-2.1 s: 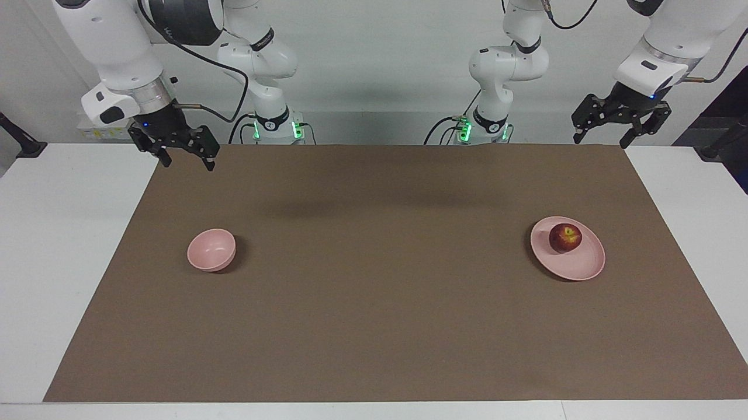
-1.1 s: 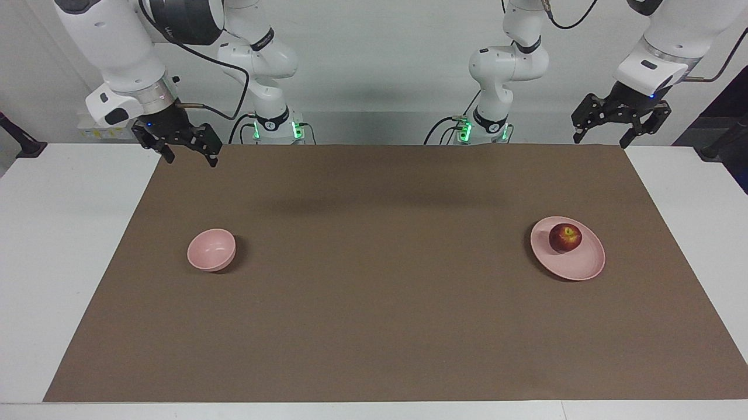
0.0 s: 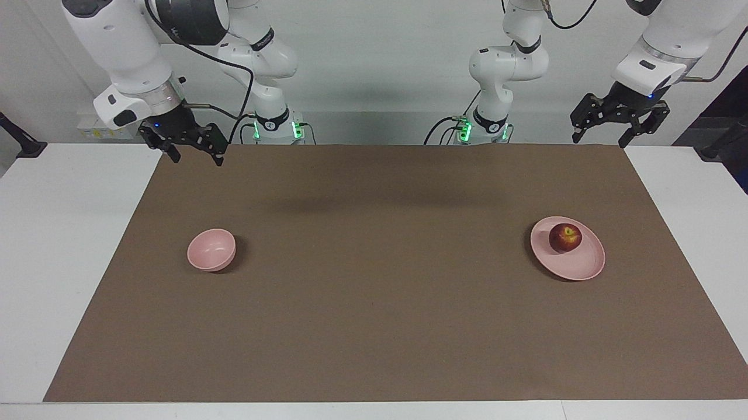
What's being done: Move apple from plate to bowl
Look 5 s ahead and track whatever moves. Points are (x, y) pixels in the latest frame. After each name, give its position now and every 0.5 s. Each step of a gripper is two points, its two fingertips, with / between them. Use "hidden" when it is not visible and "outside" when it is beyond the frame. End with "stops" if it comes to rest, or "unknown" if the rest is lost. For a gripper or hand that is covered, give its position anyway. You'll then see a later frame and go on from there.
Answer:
red apple: (566, 237) (566, 237) (566, 237) (566, 237) (566, 237) (566, 237) (565, 237) (565, 238) (557, 232) (526, 211) (490, 198)
robot's left gripper: (578, 140)/(621, 144) (578, 140)/(621, 144) (574, 154)/(616, 158) (567, 192)/(606, 195) (564, 212)/(599, 216) (556, 230)/(589, 233) (550, 236)/(582, 239) (552, 238)/(579, 241) (550, 235)/(577, 238) (518, 207)/(541, 214) (476, 189)/(496, 199)
robot's right gripper: (179, 159)/(219, 163) (204, 157)/(241, 162) (253, 157)/(282, 169) (298, 163)/(320, 181) (339, 167)/(353, 191) (378, 175)/(385, 203) (399, 180)/(401, 209) (408, 180)/(411, 208) (416, 176)/(418, 204) stops

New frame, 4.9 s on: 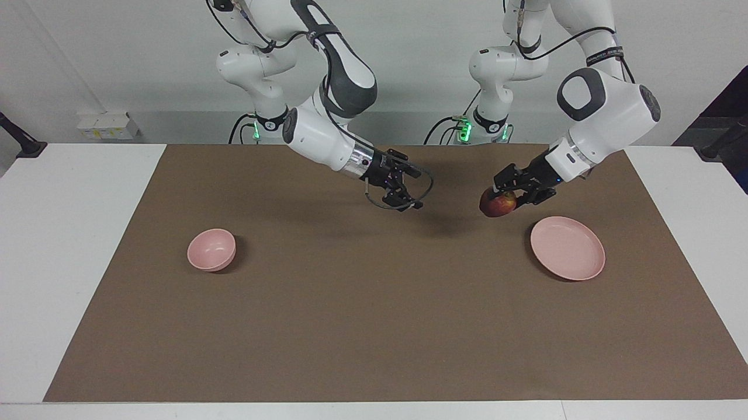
red apple: (498, 202) (469, 187) (443, 183) (436, 181) (437, 182) (437, 183) (429, 184) (401, 185) (352, 183) (290, 193) (256, 199)
robot's left gripper: (485, 195)/(505, 204) (451, 178)/(470, 190) (430, 178)/(450, 189) (426, 177)/(446, 187) (428, 179)/(447, 189) (426, 176)/(450, 187) (427, 176)/(453, 187) (467, 192)/(497, 199) (522, 201)/(555, 210) (550, 200)/(588, 210) (567, 182)/(609, 191)
robot's right gripper: (419, 177)/(421, 205) (422, 176)/(424, 204) (426, 174)/(430, 200) (433, 171)/(435, 198) (436, 174)/(438, 195) (436, 175)/(437, 196) (433, 176)/(435, 197) (401, 177)/(407, 196) (350, 177)/(359, 197) (286, 187)/(298, 205) (219, 204)/(236, 217)

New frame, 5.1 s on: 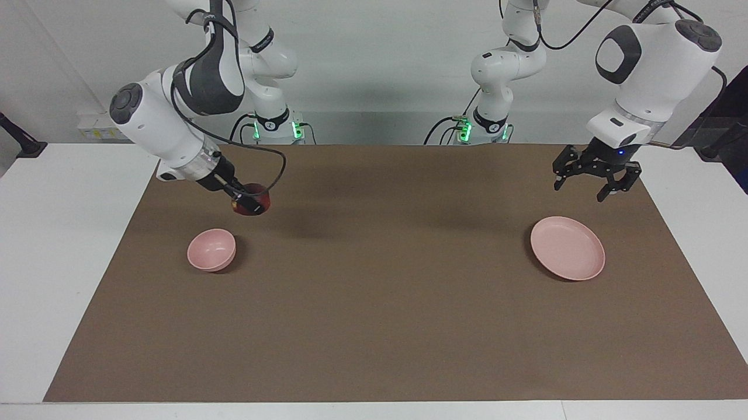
red apple: (251, 199) (200, 228) (201, 237) (203, 241) (204, 243) (209, 246) stops
robot's left gripper: (570, 178)/(613, 187) (574, 161)/(618, 170) (581, 155)/(625, 165) (588, 146)/(631, 155) (588, 139)/(631, 146) stops
robot's right gripper: (210, 208)/(229, 220) (189, 226)/(211, 238) (198, 235)/(220, 246) (198, 240)/(220, 250) (196, 241)/(218, 252) (192, 236)/(219, 251) (202, 222)/(228, 238) (201, 209)/(233, 219) (185, 183)/(224, 186) (187, 152)/(228, 153) (187, 150)/(228, 151)

